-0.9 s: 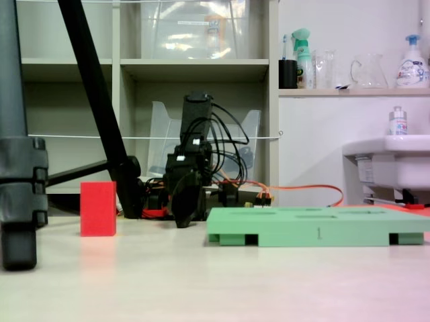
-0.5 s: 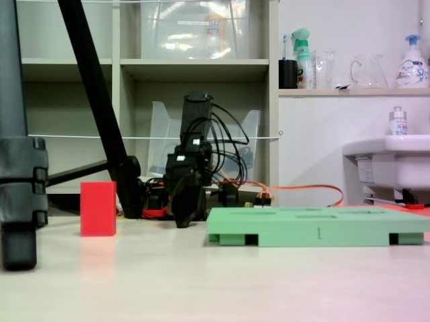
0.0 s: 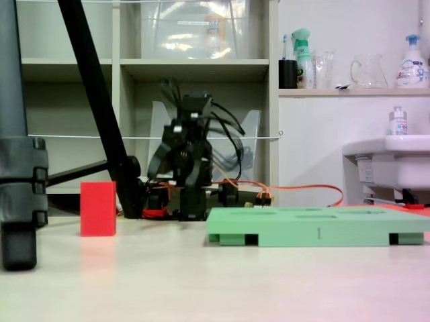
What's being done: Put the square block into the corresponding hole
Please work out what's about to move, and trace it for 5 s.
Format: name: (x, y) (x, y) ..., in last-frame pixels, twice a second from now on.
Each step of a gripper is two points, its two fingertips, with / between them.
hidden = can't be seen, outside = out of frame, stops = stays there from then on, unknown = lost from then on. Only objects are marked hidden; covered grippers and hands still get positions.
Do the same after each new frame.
red square block: (98, 209) (98, 209) (98, 209) (98, 209) (115, 207) (126, 199) (167, 168) (252, 146) (300, 176) (310, 185) (316, 191)
gripper: (158, 193)/(182, 199) (116, 145)/(142, 149) (87, 168)/(132, 173) (75, 201)/(121, 202) (99, 224)/(130, 223) (109, 214)/(136, 213) (144, 176)/(169, 175) (234, 144)/(262, 138) (283, 173)/(312, 168) (299, 187)/(328, 179) (306, 202)/(335, 194)

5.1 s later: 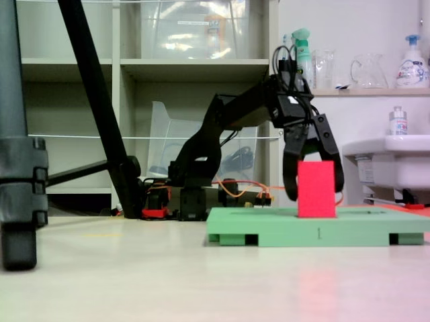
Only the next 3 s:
red square block: (316, 191) (318, 189) (316, 191) (315, 195) (317, 206) (317, 210) (317, 210)
gripper: (306, 202)/(335, 194) (302, 199)/(332, 192) (303, 198)/(332, 191) (298, 210)/(328, 204) (271, 203)/(321, 192) (216, 124)/(256, 127) (116, 103)/(148, 117)

